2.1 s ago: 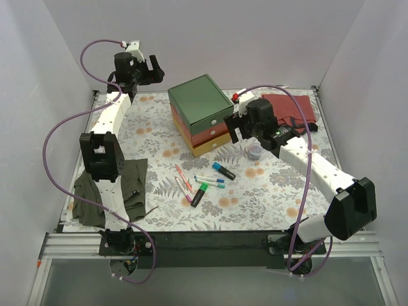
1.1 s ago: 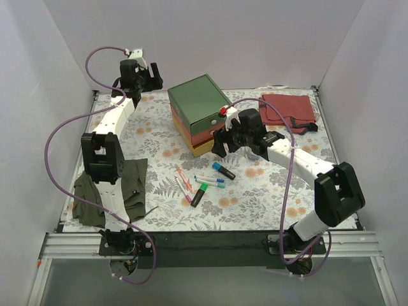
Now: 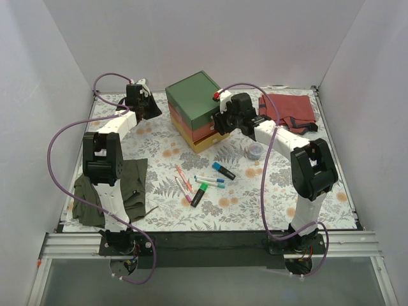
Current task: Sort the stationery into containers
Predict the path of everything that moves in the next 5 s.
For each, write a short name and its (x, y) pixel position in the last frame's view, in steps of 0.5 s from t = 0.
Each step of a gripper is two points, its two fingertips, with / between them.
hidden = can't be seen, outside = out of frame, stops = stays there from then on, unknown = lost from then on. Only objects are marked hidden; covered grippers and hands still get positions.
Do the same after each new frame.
robot's left gripper: (160, 113)/(161, 113) (156, 114)/(162, 112) (143, 101)/(155, 96) (143, 102)/(155, 98) (143, 103)/(155, 98) (141, 107)/(154, 103) (141, 109)/(153, 104) (141, 108)/(153, 104) (141, 112)/(153, 107) stops
robot's right gripper: (215, 127)/(223, 122) (220, 136)/(231, 128) (219, 140)/(223, 137) (216, 134)/(220, 130) (213, 142)/(220, 137) (211, 141)/(218, 136) (211, 138)/(216, 135) (214, 144)/(219, 141) (211, 141)/(217, 137) (210, 141)/(213, 139) (211, 138)/(215, 135)

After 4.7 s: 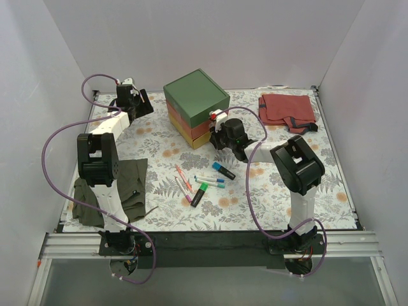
green-topped three-drawer box: (196, 108) (196, 108) (196, 108) (196, 108) (195, 106) (194, 105) (192, 104) (191, 103) (191, 103) (190, 102) (187, 100)
yellow drawer: (198, 124) (197, 123) (197, 123) (197, 123) (196, 122) (194, 121) (193, 119) (192, 118) (192, 119) (192, 118) (189, 115)
robot's left gripper: (139, 113)/(151, 108) (139, 113)/(151, 108) (140, 112)/(152, 107) (141, 118)/(153, 114) (142, 117)/(154, 112) (141, 113)/(153, 109) (141, 113)/(153, 108) (141, 113)/(153, 108) (145, 99)/(146, 98) (152, 104)/(153, 103) (153, 101)/(154, 101)
robot's right gripper: (211, 139)/(213, 137) (211, 136)/(215, 134) (205, 136)/(210, 133) (208, 135)/(213, 132) (208, 133)/(213, 130) (206, 130)/(210, 128) (205, 129)/(208, 127) (203, 129)/(205, 127) (209, 138)/(211, 137) (203, 128)/(208, 125) (202, 127)/(205, 124)

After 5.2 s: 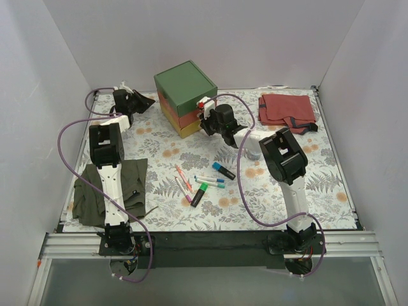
green-topped three-drawer box: (186, 99) (186, 99) (185, 98) (186, 98) (188, 98) (188, 98) (193, 98) (199, 98) (199, 95) (201, 91) (203, 90)
yellow drawer: (187, 114) (187, 114) (186, 113) (187, 113) (189, 113) (189, 113) (194, 114) (200, 114) (199, 111) (201, 107) (203, 105)
robot's left gripper: (154, 101)/(154, 101) (154, 102)/(154, 101) (158, 103)/(159, 101) (162, 105)/(162, 104) (167, 110)/(167, 109) (159, 96)/(161, 93) (173, 100)/(174, 99) (178, 116)/(179, 115) (160, 89)/(163, 86) (171, 95)/(176, 91) (175, 102)/(176, 99)
robot's right gripper: (201, 125)/(202, 124) (200, 127)/(203, 124) (197, 126)/(200, 124) (197, 126)/(199, 124) (196, 132)/(200, 129) (205, 127)/(210, 123) (209, 129)/(214, 126) (220, 128)/(225, 124) (227, 107)/(232, 104) (234, 97)/(240, 94) (231, 98)/(237, 95)

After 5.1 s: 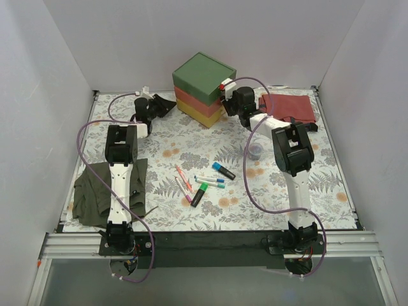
green-topped three-drawer box: (204, 89) (205, 88) (205, 88) (208, 89) (199, 95) (197, 102) (197, 108) stops
yellow drawer: (204, 105) (205, 103) (205, 103) (208, 104) (200, 111) (198, 117) (197, 123) stops
robot's left gripper: (175, 105)/(177, 103) (174, 111)/(177, 107) (159, 77)/(165, 74) (175, 93)/(182, 89) (173, 96)/(180, 92) (165, 108)/(171, 105) (159, 119)/(167, 113) (152, 116)/(160, 111) (157, 110)/(158, 109) (164, 108)/(164, 108) (167, 107)/(167, 106)
robot's right gripper: (225, 106)/(230, 102) (225, 110)/(230, 107) (237, 78)/(246, 76) (241, 80)/(249, 78) (228, 95)/(231, 94) (211, 113)/(213, 112) (196, 141)/(198, 138) (220, 148)/(224, 140) (221, 144)/(226, 136) (216, 136)/(221, 130) (215, 131)/(219, 126)

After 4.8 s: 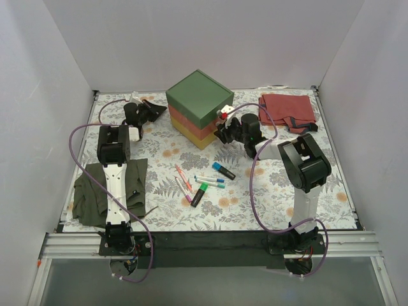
yellow drawer: (200, 124) (199, 122) (199, 122) (199, 123) (203, 127) (210, 136) stops
robot's left gripper: (166, 108)/(167, 107) (167, 106)/(168, 106) (168, 106)/(168, 106) (168, 106)/(168, 105) (168, 106)/(168, 105) (167, 107)/(168, 105) (160, 110)/(166, 104) (126, 96)/(138, 92) (117, 104)/(131, 99) (117, 106)/(131, 101) (117, 107)/(131, 102)
robot's right gripper: (215, 132)/(219, 127) (214, 133)/(218, 129) (215, 133)/(218, 129) (214, 132)/(217, 129) (220, 138)/(223, 135) (228, 149)/(230, 146) (227, 153)/(235, 144) (223, 160)/(226, 153) (223, 169)/(226, 162) (221, 170)/(224, 162) (221, 175)/(223, 171)

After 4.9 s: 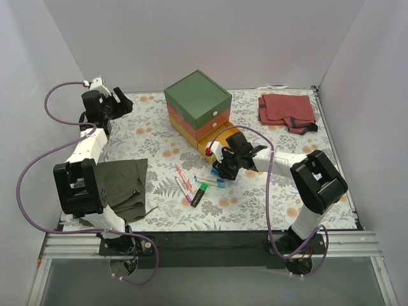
black highlighter with blue cap: (222, 174) (227, 163) hidden hidden (221, 138) hidden hidden (219, 138) hidden hidden (219, 138)
black highlighter with green cap: (199, 195) (199, 195) (199, 195) (199, 195) (199, 195) (199, 195) (199, 195) (199, 195) hidden (229, 139) (227, 143)
robot's left gripper: (117, 108)/(131, 102) (115, 106)/(130, 100) (110, 102)/(124, 96) (109, 102)/(124, 96) (108, 104)/(123, 98) (108, 109)/(123, 104) (105, 113)/(121, 108) (106, 114)/(122, 109) stops
robot's right gripper: (221, 176)/(223, 170) (227, 168)/(228, 164) (227, 144)/(225, 140) (224, 139)/(221, 130) (220, 151)/(215, 139) (211, 188)/(202, 182) (203, 202)/(195, 198) (203, 203)/(196, 198) (207, 189)/(203, 184) (219, 146)/(217, 141) (223, 144)/(219, 133)

